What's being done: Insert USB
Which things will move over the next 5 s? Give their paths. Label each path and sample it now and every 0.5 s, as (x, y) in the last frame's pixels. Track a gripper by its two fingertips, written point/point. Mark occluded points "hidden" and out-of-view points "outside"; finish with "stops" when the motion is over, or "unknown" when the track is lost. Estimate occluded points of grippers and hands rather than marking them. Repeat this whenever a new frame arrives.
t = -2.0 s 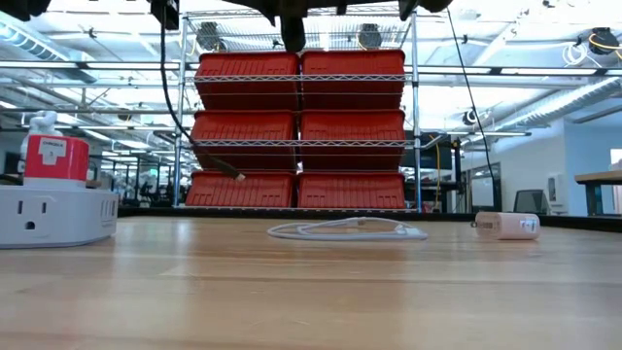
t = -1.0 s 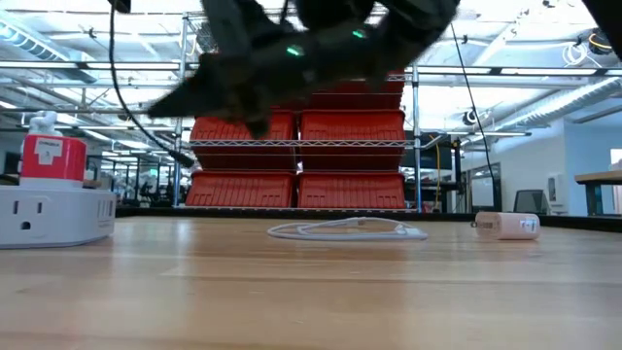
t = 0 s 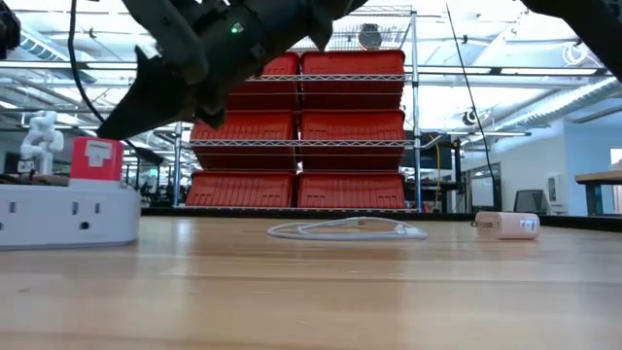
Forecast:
white power strip with white cord: (52, 218) (109, 218) (172, 218) (187, 218) (199, 218) (201, 218) (200, 218) (196, 218) stops
red USB charger: (96, 162) (158, 165) (211, 168) (222, 168) (233, 168) (234, 168) (234, 168) (232, 167) stops
black USB cable: (76, 74) (56, 74) (33, 121) (62, 150) (70, 167) (71, 167) (71, 167) (70, 166) (78, 151) (104, 118) (142, 91)
robot's left gripper: outside outside (124, 60)/(121, 58) (135, 169)/(134, 169) (146, 190)/(145, 190) (145, 190)/(144, 190) (143, 186)/(142, 186) (142, 187)/(140, 187) (142, 188)/(140, 188) (188, 50)/(187, 47) (228, 76)/(228, 74)
robot's right gripper: (117, 170)/(117, 170) (180, 190)/(180, 190) (221, 172)/(221, 172) (229, 157)/(229, 157) (249, 65)/(249, 65) (283, 114)/(283, 114) (230, 182)/(230, 182) (215, 189)/(215, 189) stops

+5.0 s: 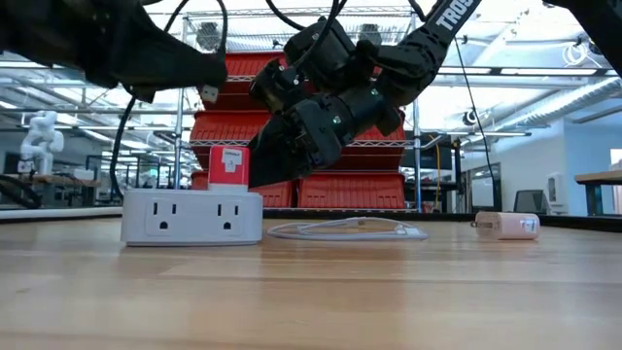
black USB cable: (142, 91) (154, 113) (155, 124) (153, 121) (155, 122) (155, 124) (155, 126) (157, 128) (164, 122) (168, 127) (168, 128)
robot's left gripper: (228, 76)/(228, 74) (245, 108)/(245, 107) (246, 125)/(247, 124) (236, 122)/(237, 121) (243, 124)/(243, 122) (247, 127)/(247, 126) (241, 151)/(241, 151) (237, 157)/(239, 156) (239, 143)/(241, 138) (245, 132)/(248, 126) (244, 152)/(245, 150)

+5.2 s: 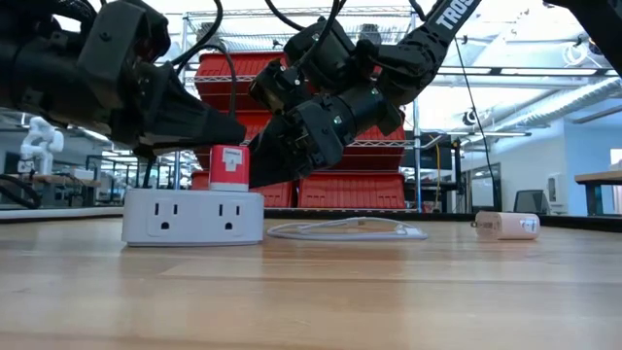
white power strip with white cord: (192, 218) (194, 218) (191, 218) (188, 217) (185, 217) (156, 217) (110, 216) (63, 216) (45, 216) stops
red USB charger: (229, 168) (231, 168) (228, 168) (224, 169) (219, 171) (187, 170) (136, 167) (85, 164) (65, 163) stops
black USB cable: (167, 128) (169, 128) (165, 122) (158, 123) (151, 124) (126, 128) (89, 135) (52, 141) (37, 144) stops
robot's left gripper: (237, 168)/(238, 167) (237, 173)/(238, 169) (232, 137)/(231, 127) (187, 135)/(180, 123) (152, 123)/(136, 105) (123, 19)/outside outside outside outside outside outside
robot's right gripper: (218, 195)/(218, 195) (220, 197)/(220, 197) (220, 198)/(220, 198) (215, 191)/(215, 191) (211, 183)/(212, 183) (239, 158)/(240, 161) (239, 218)/(239, 218) (131, 207)/(131, 207) (183, 186)/(183, 186) (341, 210)/(341, 210) (547, 152)/(547, 152)

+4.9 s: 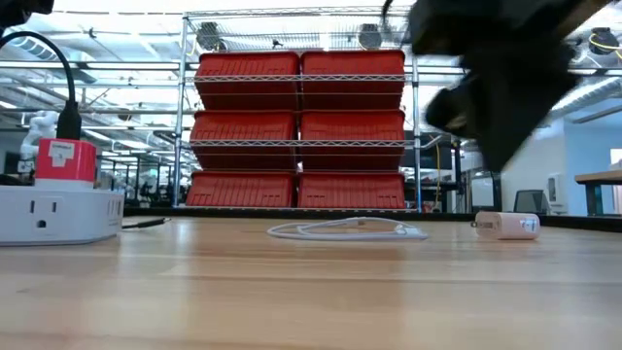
robot's left gripper: outside outside outside (162, 25)/(161, 24) (168, 21)/(168, 20) (181, 27)/(180, 26) (181, 27)/(180, 26) (193, 35)/(193, 34) (218, 54)/(218, 53) (263, 72)/(263, 71) (369, 77)/(369, 76)
robot's right gripper: (494, 167)/(494, 167) outside outside outside outside outside outside outside outside (592, 216)/(592, 216) (564, 215)/(564, 215)

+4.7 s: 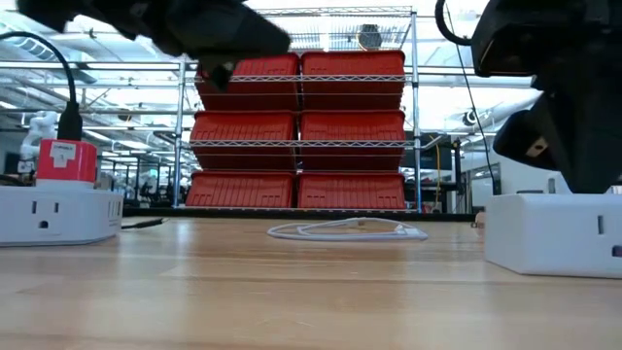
white power strip: (591, 235) (580, 234) (570, 234) (565, 233) (562, 233) stops
robot's left gripper: (288, 43)/(288, 42) (421, 104)/(421, 104) (517, 147)/(518, 147) (508, 185)/(509, 185) (499, 193)/(500, 193) (497, 196)/(498, 196) stops
robot's right gripper: (583, 216)/(583, 216) (563, 214)/(563, 214) (555, 211)/(555, 211) (545, 202)/(545, 202) (538, 181)/(532, 186) (552, 132)/(541, 152) (526, 188)/(534, 190) (516, 193)/(507, 191) (530, 215)/(501, 205) (546, 238)/(526, 233) outside

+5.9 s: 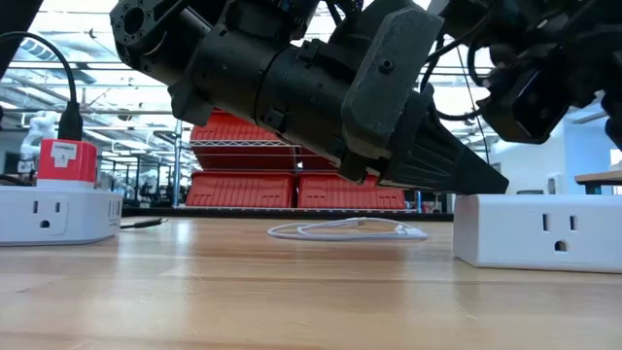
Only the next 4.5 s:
white power strip: (560, 232) (560, 232) (560, 232) (560, 232) (560, 232) (558, 232) (556, 232) (551, 232) (538, 232) (531, 232)
pink USB charger: hidden (599, 165) (471, 206) (460, 225) (465, 227) (456, 227) (445, 227) (445, 227) hidden (532, 107)
coiled white USB cable: (347, 229) (347, 229) (337, 229) stops
robot's left gripper: (498, 199)/(499, 199) (498, 200)/(499, 200) (499, 199)/(499, 199) (497, 201)/(498, 201) (495, 205)/(496, 204) (494, 205)/(494, 205) (492, 200)/(493, 200) (492, 198)/(493, 198) (471, 197)/(471, 197) (445, 189)/(445, 189)
robot's right gripper: outside outside (548, 192)/(548, 192) (515, 194)/(514, 196) (480, 192)/(480, 190) (483, 209)/(483, 210) (451, 204)/(457, 211) (456, 239)/(459, 240) (536, 176)/(523, 173) (572, 128)/(533, 119)

